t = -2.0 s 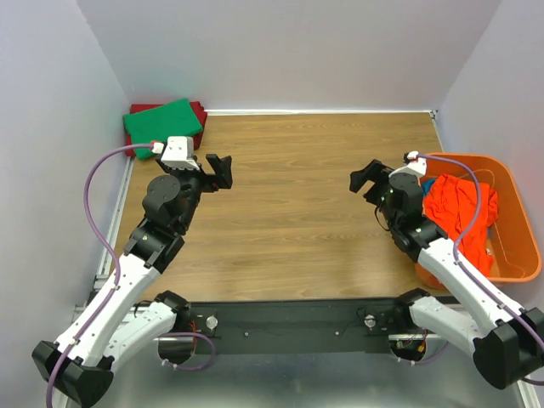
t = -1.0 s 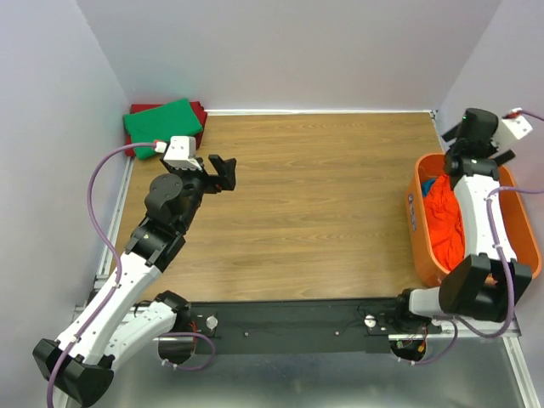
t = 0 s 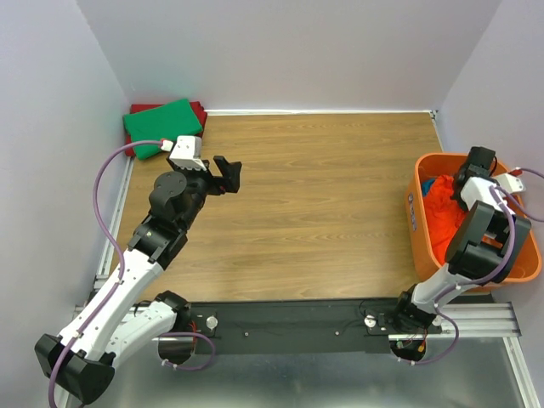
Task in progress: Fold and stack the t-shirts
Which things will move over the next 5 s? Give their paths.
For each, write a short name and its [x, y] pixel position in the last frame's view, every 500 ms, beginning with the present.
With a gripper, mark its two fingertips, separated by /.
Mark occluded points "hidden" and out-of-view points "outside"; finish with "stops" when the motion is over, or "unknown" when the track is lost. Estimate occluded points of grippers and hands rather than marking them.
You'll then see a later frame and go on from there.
orange t-shirt: [459, 221] [460, 192] [482, 134] [404, 112] [320, 141] [256, 195] [256, 195] [256, 195] [256, 195] [256, 191] [265, 187]
robot's left gripper: [211, 160]/[239, 162] [212, 160]/[240, 162] [213, 161]/[241, 163] [212, 160]/[240, 162] [208, 161]/[236, 161] [218, 199]/[234, 194] [218, 216]/[231, 209] [207, 220]/[220, 212] [209, 224]/[221, 216] [215, 220]/[218, 217] [216, 217]/[218, 216]
robot's right gripper: [468, 206]/[468, 206] [492, 159]/[492, 159] [511, 115]/[511, 115] [446, 66]/[446, 66] [313, 123]/[332, 128] [287, 217]/[305, 218] [274, 216]/[289, 218] [267, 225]/[279, 226] [272, 229]/[272, 229] [281, 205]/[281, 205] [314, 178]/[314, 178]

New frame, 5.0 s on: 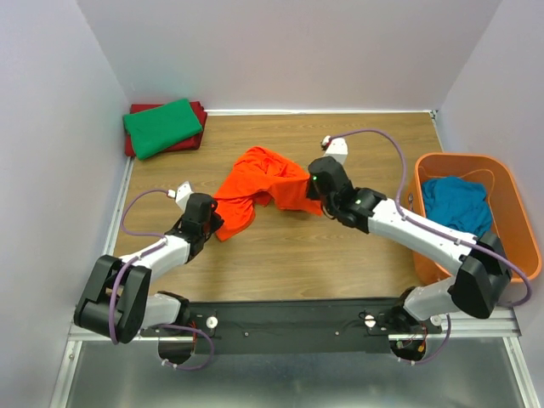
orange t-shirt: [265, 187] [289, 187] [292, 186] [292, 186] [292, 184] [279, 146] [284, 148] [274, 126] [278, 78] [290, 145] [291, 153]
robot's left gripper: [216, 217]/[218, 216] [220, 209]/[226, 206] [241, 226]/[249, 221] [239, 245]/[248, 240] [246, 233]/[246, 233] [175, 131]/[175, 131] [127, 97]/[127, 97] [167, 46]/[167, 46] [150, 40]/[150, 40] [187, 184]/[194, 176] [181, 179]/[187, 171]
robot's right gripper: [310, 181]/[310, 181] [356, 159]/[356, 159] [354, 154]/[354, 154] [355, 153]/[355, 153] [356, 153]/[356, 153] [389, 101]/[389, 101] [432, 83]/[432, 83] [382, 58]/[382, 58] [401, 61]/[401, 61] [355, 195]/[371, 203] [347, 207]/[362, 217]

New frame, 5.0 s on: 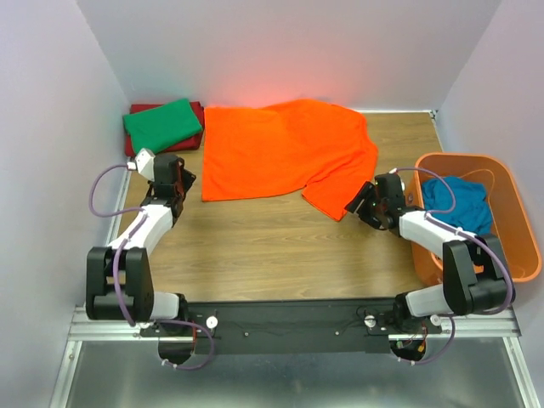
orange t-shirt: [291, 153] [291, 153] [291, 153] [291, 153] [291, 153] [289, 156] [288, 160] [283, 172] [281, 178] [284, 178] [282, 172]
robot's left gripper: [181, 181]/[188, 172] [201, 194]/[208, 186] [202, 200]/[209, 192] [198, 203]/[204, 195] [205, 200]/[207, 198] [199, 196]/[199, 196] [195, 194]/[195, 194] [179, 200]/[179, 200] [173, 203]/[173, 203] [188, 193]/[188, 193] [193, 174]/[193, 174]
robot's right gripper: [347, 207]/[361, 217] [344, 204]/[357, 214] [344, 203]/[358, 213] [345, 203]/[358, 213] [346, 202]/[359, 212] [333, 204]/[345, 209] [346, 216]/[346, 216] [357, 215]/[357, 215] [357, 223]/[357, 223] [346, 208]/[346, 208] [345, 179]/[345, 179]

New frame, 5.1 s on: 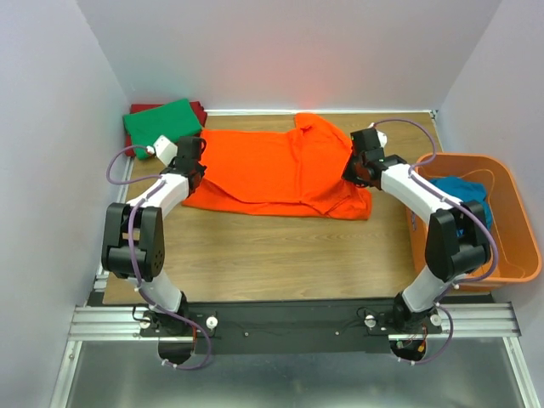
robot's left gripper: [193, 173]/[193, 173] [187, 172]/[187, 172] [187, 170]/[187, 170] [189, 173]/[189, 173] [190, 173]/[190, 173] [189, 173]/[189, 173] [185, 173]/[192, 165] [181, 190]/[188, 181] [185, 204]/[191, 196] stops
robot's right gripper: [346, 178]/[346, 178] [350, 176]/[350, 176] [350, 171]/[350, 171] [348, 169]/[348, 169] [348, 159]/[348, 159] [345, 159]/[345, 159] [338, 157]/[349, 161] [348, 182]/[361, 188] [355, 200]/[367, 207] [362, 195]/[367, 198] [365, 187]/[365, 187]

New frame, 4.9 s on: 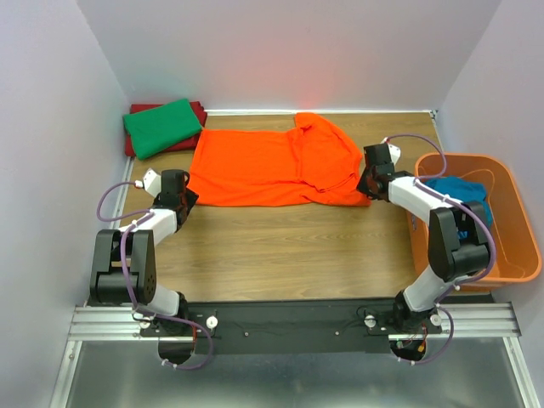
orange t-shirt: [281, 166] [281, 166] [281, 166] [281, 166] [281, 165] [281, 165] [280, 170] [276, 184] [272, 192] stops
robot's left gripper: [186, 202]/[191, 195] [186, 204]/[191, 197] [186, 206]/[191, 198] [182, 208]/[188, 200] [182, 207]/[187, 200] [184, 201]/[186, 198] [179, 202]/[179, 202] [169, 221]/[169, 221] [160, 230]/[166, 220] [159, 215]/[165, 206] [171, 207]/[176, 198]
robot's right gripper: [364, 188]/[364, 188] [363, 184]/[370, 187] [360, 196]/[368, 200] [364, 198]/[364, 198] [370, 187]/[370, 187] [370, 187]/[370, 187] [376, 191]/[376, 191] [377, 211]/[377, 211] [366, 219]/[382, 228] [333, 216]/[345, 221] [329, 211]/[341, 216]

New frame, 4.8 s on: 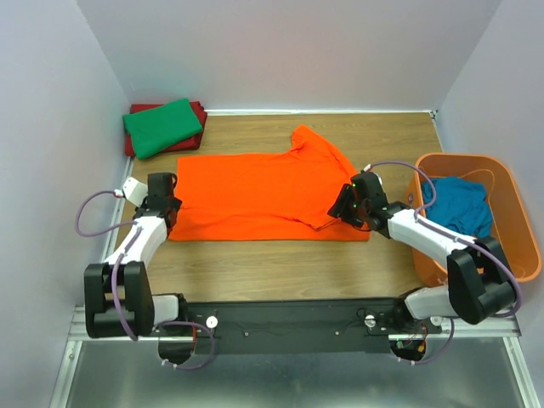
robot's left gripper: [166, 212]/[171, 203] [175, 207]/[179, 200] [178, 205]/[179, 203] [177, 203]/[179, 201] [177, 201]/[178, 199] stops
robot's right gripper: [329, 212]/[342, 217] [324, 211]/[336, 216] [311, 221]/[324, 224] [312, 228]/[323, 231] [314, 223]/[315, 224] [306, 208]/[306, 208] [301, 195]/[304, 195] [305, 185]/[317, 186] [316, 186]/[328, 187] [304, 196]/[315, 196] [303, 193]/[303, 193]

